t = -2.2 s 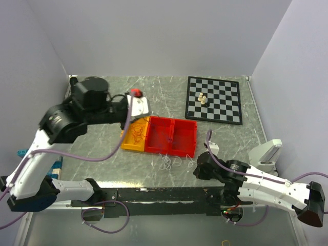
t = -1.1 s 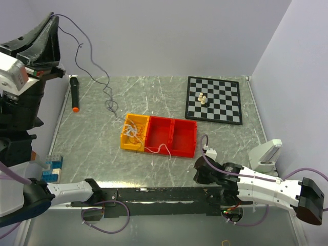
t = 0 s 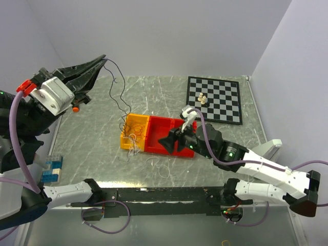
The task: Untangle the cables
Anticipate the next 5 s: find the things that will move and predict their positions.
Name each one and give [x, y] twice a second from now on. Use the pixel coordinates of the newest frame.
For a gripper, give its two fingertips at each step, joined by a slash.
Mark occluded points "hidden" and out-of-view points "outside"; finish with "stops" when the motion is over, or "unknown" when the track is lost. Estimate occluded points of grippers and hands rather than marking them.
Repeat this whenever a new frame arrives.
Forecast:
purple cable: [120, 105] [126, 108] [129, 112] [133, 111] [129, 108] [125, 103] [118, 98] [105, 87] [107, 75] [133, 74] [148, 76]
long white cable: [132, 145] [136, 149] [139, 151] [147, 162] [145, 163] [143, 162] [145, 164] [150, 170] [159, 176] [168, 178] [171, 178]
short white cable: [158, 167] [154, 169] [154, 169] [155, 170] [153, 171] [151, 171] [151, 172] [154, 174] [163, 174] [173, 172] [176, 172]
robot's left gripper: [109, 56]/[109, 56] [114, 61]/[114, 61] [115, 63]/[115, 63] [116, 60]/[116, 60] [105, 43]/[105, 43] [103, 30]/[103, 30] [93, 28]/[93, 28] [74, 28]/[74, 28] outside [110, 9]/[110, 9] [151, 41]/[151, 41]
robot's right gripper: [158, 140]/[168, 132] [132, 135]/[141, 120] [127, 130]/[128, 128] [140, 144]/[141, 144] [160, 161]/[161, 160] [163, 171]/[169, 166] [136, 161]/[143, 154] [148, 166]/[148, 166] [169, 175]/[169, 175] [175, 172]/[175, 172] [179, 169]/[179, 169]

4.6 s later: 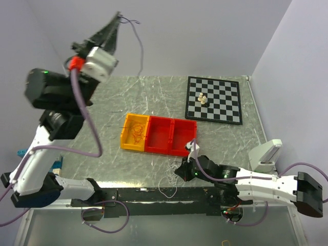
purple cable: [137, 74] [149, 77] [159, 80] [160, 80] [165, 82] [166, 105] [164, 90] [166, 81] [169, 90] [168, 103] [162, 115]
robot's left gripper: [121, 13]/[121, 13] [154, 42]/[154, 42] [154, 36]/[154, 36] [152, 23]/[152, 23] [152, 32]/[152, 32] [163, 51]/[163, 51] [162, 34]/[162, 34] [161, 25]/[161, 25] [170, 50]/[170, 50] [168, 56]/[168, 56] [158, 63]/[158, 63]
robot's right gripper: [175, 171]/[175, 171] [180, 169]/[180, 169] [182, 170]/[182, 170] stops

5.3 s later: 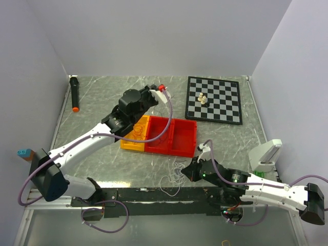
purple cable: [161, 126] [161, 135] [161, 134] stops
short white cable: [178, 172] [178, 172] [178, 172] [178, 172] [178, 172] [182, 170] [183, 171] [183, 173] [184, 171] [187, 169] [184, 171]
robot's left gripper: [154, 86]/[154, 86] [157, 104]/[157, 104] [159, 123]/[159, 123] [157, 120]/[162, 132] [165, 130]/[165, 149] [166, 150]/[164, 163] [174, 153]/[169, 168] [183, 162]/[179, 175] [182, 170]/[181, 172] [175, 160]/[175, 160] [171, 116]/[171, 116]
robot's right gripper: [182, 171]/[182, 171] [183, 172]/[183, 172] [183, 172]/[183, 172] [184, 172]/[184, 172] [183, 172]/[183, 172] [188, 170]/[188, 170] [190, 171]/[190, 171] [188, 169]/[188, 169] [190, 166]/[190, 166] [194, 165]/[194, 165] [193, 169]/[193, 169]

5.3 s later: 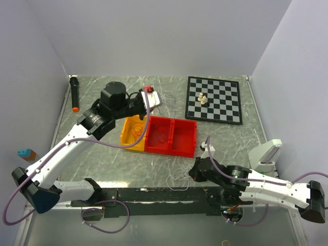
purple cable: [160, 131] [162, 120] [160, 133] [160, 136] hidden hidden [160, 136] [160, 136] hidden hidden hidden
long white cable: [178, 177] [178, 177] [178, 176] [177, 173] [176, 167] [174, 165] [175, 165] [176, 164] [175, 161] [173, 159] [172, 156]
short white cable: [182, 173] [182, 172] [182, 171] [180, 167] [178, 164] [176, 163] stops
robot's left gripper: [162, 104]/[162, 104] [159, 102]/[159, 102] [158, 121]/[159, 125] [162, 114]/[166, 133] [166, 143]/[164, 156] [169, 148]/[168, 150] [167, 145]/[167, 145] [164, 147]/[162, 155] [166, 152]/[164, 158] [167, 146]/[166, 152] [166, 149]/[166, 149]
robot's right gripper: [190, 173]/[190, 173] [188, 173]/[188, 173] [186, 168]/[186, 168] [184, 164]/[184, 164] [179, 160]/[179, 160] [174, 158]/[174, 158] [177, 157]/[177, 157] [179, 158]/[179, 158] [176, 154]/[176, 154] [173, 151]/[173, 151] [173, 151]/[174, 150]

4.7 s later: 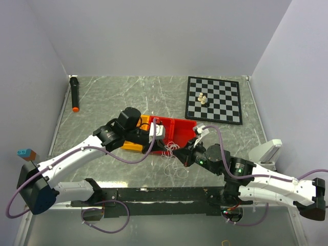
long white cable: [173, 158] [171, 152] [169, 143] [168, 136] [161, 106] [151, 67] [153, 79] [155, 91] [160, 101] [162, 106] [167, 119]
short white cable: [176, 162] [174, 160] [172, 156] [174, 152] [178, 154] [182, 152] [180, 141] [179, 133] [183, 140] stops
robot's left gripper: [167, 150]/[167, 150] [166, 143]/[166, 143] [164, 136]/[164, 136] [164, 132]/[164, 132] [157, 99]/[157, 99] [145, 66]/[145, 66] [147, 82]/[147, 82] [147, 87]/[147, 87] [152, 97]/[152, 97] [154, 100]/[154, 100] [164, 112]/[164, 112]
robot's right gripper: [173, 151]/[173, 151] [173, 154]/[178, 151] [169, 167]/[180, 161] [169, 156]/[170, 155] [179, 158]/[179, 158] [188, 159]/[188, 159] [182, 127]/[182, 127] [181, 133]/[181, 133] [189, 148]/[189, 148] [181, 140]/[191, 141] [195, 126]/[207, 130]

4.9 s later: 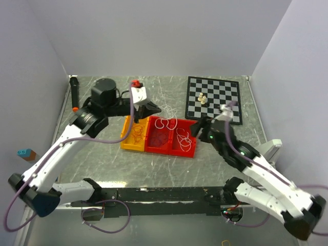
long white cable: [167, 117] [175, 136] [179, 141] [181, 140] [183, 138] [183, 137] [183, 136] [184, 135] [181, 138] stops
robot's left gripper: [161, 110]/[162, 110] [182, 124]/[182, 127] [175, 136]/[174, 142] [169, 146]/[168, 150] [168, 145]/[168, 147] [169, 148]/[169, 148] [169, 146]/[169, 149] [170, 146]/[170, 146] [177, 132]/[177, 132] [154, 114]/[155, 116] [129, 126]/[131, 128]
robot's right gripper: [191, 126]/[203, 129] [206, 133]/[219, 140] [203, 141]/[217, 146] [199, 142]/[212, 147] [199, 143]/[210, 146] [199, 143]/[209, 146] [200, 144]/[208, 146] [200, 144]/[208, 146] [201, 144]/[208, 146] [182, 147]/[193, 146] [169, 146]/[180, 141]

